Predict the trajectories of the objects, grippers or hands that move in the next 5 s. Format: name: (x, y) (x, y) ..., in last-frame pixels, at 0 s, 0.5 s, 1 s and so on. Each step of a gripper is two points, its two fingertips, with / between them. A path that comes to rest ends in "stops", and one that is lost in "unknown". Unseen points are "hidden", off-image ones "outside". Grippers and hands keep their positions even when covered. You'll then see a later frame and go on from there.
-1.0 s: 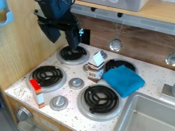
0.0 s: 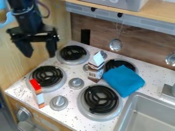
small orange and red box: (37, 93) (37, 93) (37, 93) (37, 93) (37, 94) (40, 90) (51, 70) (61, 63) (64, 62) (66, 60) (72, 61)
black robot gripper: (29, 57)/(52, 57) (24, 70)/(47, 68) (20, 83)/(43, 79) (23, 89)/(44, 83) (27, 94)/(44, 88) (33, 90)/(44, 88) (45, 69)/(55, 67) (55, 62)/(64, 61) (59, 60)/(67, 59) (60, 59)/(68, 58) (67, 60)/(75, 59)

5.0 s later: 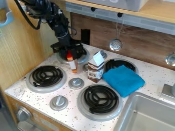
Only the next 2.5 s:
black robot gripper: (67, 60)/(75, 59) (67, 63)/(75, 63) (65, 66)/(78, 65) (65, 64)/(80, 63) (65, 63)/(80, 61) (66, 61)/(79, 59)

